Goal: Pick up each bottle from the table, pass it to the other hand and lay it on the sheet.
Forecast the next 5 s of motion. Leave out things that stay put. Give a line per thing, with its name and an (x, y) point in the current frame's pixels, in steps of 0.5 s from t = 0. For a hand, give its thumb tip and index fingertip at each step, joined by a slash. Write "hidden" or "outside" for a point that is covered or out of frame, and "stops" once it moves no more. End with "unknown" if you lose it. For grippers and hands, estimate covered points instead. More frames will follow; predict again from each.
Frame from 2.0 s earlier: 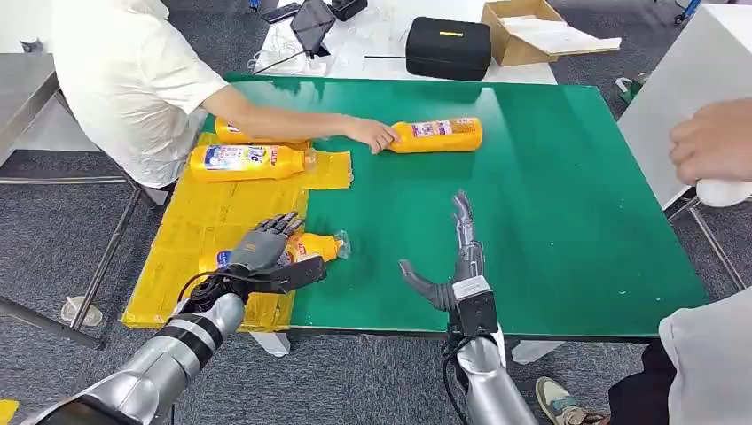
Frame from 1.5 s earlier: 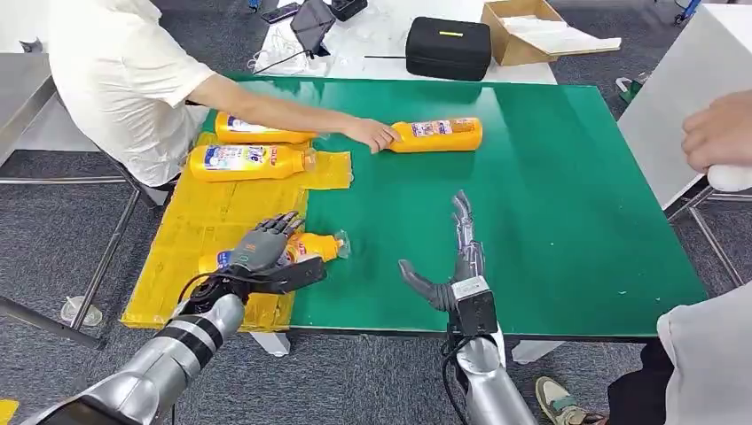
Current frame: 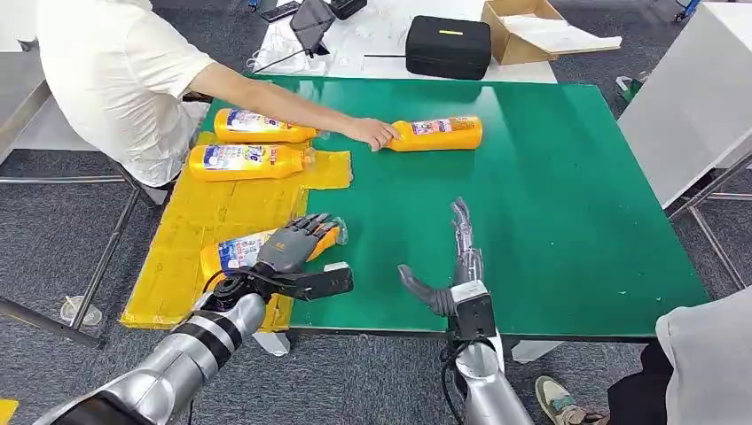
orange detergent bottle: (269, 251) (268, 251) (268, 251) (267, 252) (258, 240) (244, 220) (246, 197) stops
orange detergent bottle: (431, 136) (431, 136) (428, 215) (428, 245) (428, 252) (425, 251) (424, 249) (424, 240) (414, 238) (420, 237) (403, 239)
left robot hand: (333, 277)/(337, 222) (372, 276)/(355, 201) (366, 268)/(339, 188) (361, 268)/(327, 191) (365, 271)/(324, 198) (374, 276)/(327, 204) (379, 277)/(332, 204) (388, 279)/(343, 204) (391, 279)/(350, 201) (378, 280)/(333, 220) (374, 295)/(333, 238)
right robot hand: (399, 267)/(459, 198) (405, 269)/(469, 201) (415, 264)/(486, 196) (408, 270)/(481, 207) (420, 276)/(468, 215) (448, 281)/(455, 218) (445, 274)/(458, 216) (447, 266)/(458, 221) (438, 273)/(449, 228) (439, 284)/(455, 237) (422, 290)/(442, 238)
seated person's right hand: (385, 127)/(399, 137) (385, 127)/(398, 137) (382, 198)/(392, 211) (380, 220)/(382, 242) (342, 215)/(340, 242) (278, 202)/(278, 228) (273, 182)/(280, 202) outside outside outside outside

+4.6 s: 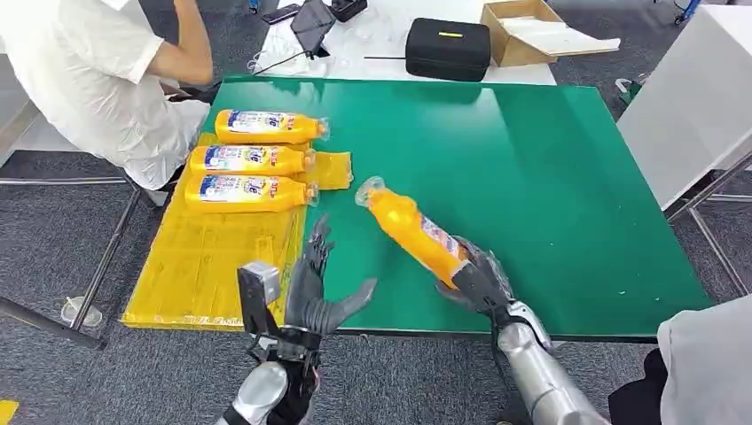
orange detergent bottle: (422, 237) (399, 240) (376, 243) (350, 254) (341, 261) (343, 260) (349, 258) (349, 257) (315, 244) (286, 237) (275, 242)
left robot hand: (375, 281)/(328, 225) (374, 299)/(335, 241) (374, 317)/(342, 256) (366, 298)/(329, 251) (349, 270)/(308, 242) (352, 266)/(308, 240) (371, 272)/(324, 243) (368, 268)/(323, 239) (344, 258)/(289, 230) (313, 247)/(259, 225) (301, 265)/(298, 216)
right robot hand: (439, 286)/(457, 238) (417, 291)/(438, 238) (395, 296)/(418, 238) (376, 308)/(396, 249) (366, 315)/(387, 258) (364, 314)/(387, 259) (368, 311)/(390, 259) (368, 311)/(391, 258) (365, 322)/(383, 242) (447, 242)/(553, 173) (404, 259)/(476, 182)
human hand with red bracelet: outside outside outside outside outside outside outside outside outside (739, 144)/(710, 164) (698, 157)/(676, 174)

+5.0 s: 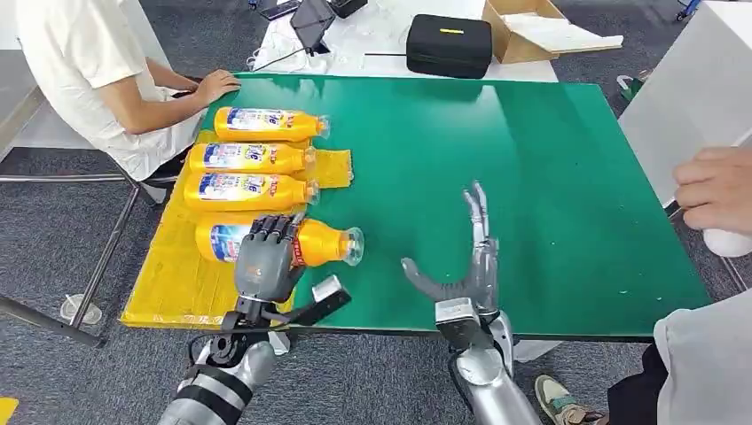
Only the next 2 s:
right robot hand: (404, 259)/(476, 182) (395, 265)/(458, 188) (393, 270)/(445, 193) (402, 272)/(442, 195) (390, 273)/(438, 197)
human hand with red bracelet: (698, 157)/(676, 174) (660, 160)/(640, 177) (643, 160)/(624, 177) (657, 156)/(637, 173) (713, 137)/(686, 157)

